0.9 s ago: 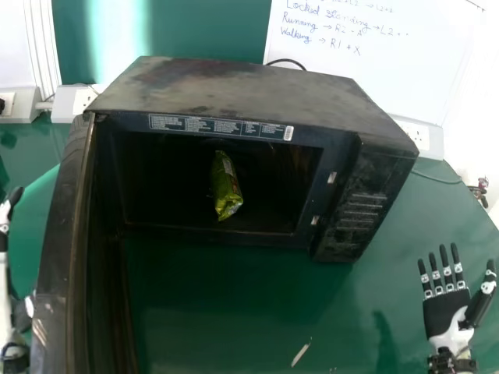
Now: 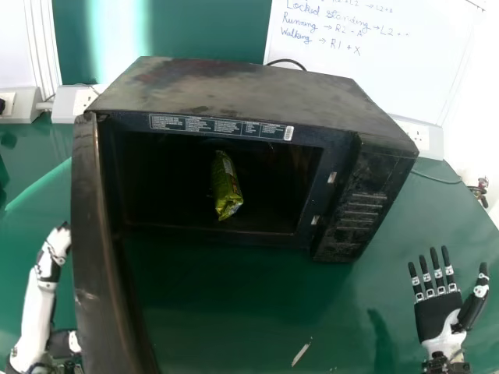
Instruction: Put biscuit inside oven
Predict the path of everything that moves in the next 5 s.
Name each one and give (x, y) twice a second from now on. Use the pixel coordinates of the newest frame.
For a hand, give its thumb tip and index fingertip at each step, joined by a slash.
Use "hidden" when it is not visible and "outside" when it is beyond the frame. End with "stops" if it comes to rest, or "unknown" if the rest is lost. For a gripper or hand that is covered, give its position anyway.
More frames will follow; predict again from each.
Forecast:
black microwave door: (108, 295) (152, 282) (196, 259) (206, 250) (218, 233) (223, 221) (225, 210) (225, 202) (224, 197) (223, 194) (222, 191)
left robot hand: (101, 335)/(75, 232) (136, 339)/(122, 234) (146, 348)/(136, 245) (154, 346)/(152, 240) (161, 337)/(165, 232) (171, 329)/(183, 224) (188, 321)/(207, 217) (207, 316)/(232, 215) (221, 310)/(248, 216) (232, 302)/(259, 217) (243, 296)/(269, 217)

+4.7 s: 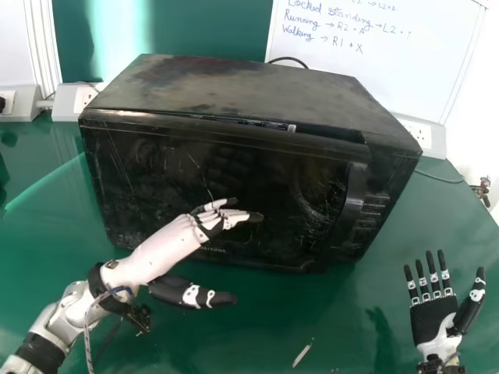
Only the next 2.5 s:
left robot hand: (237, 299)/(264, 217) (247, 293)/(272, 216) (258, 287)/(281, 215) (247, 291)/(273, 216) (232, 298)/(261, 218) (216, 305)/(249, 220)

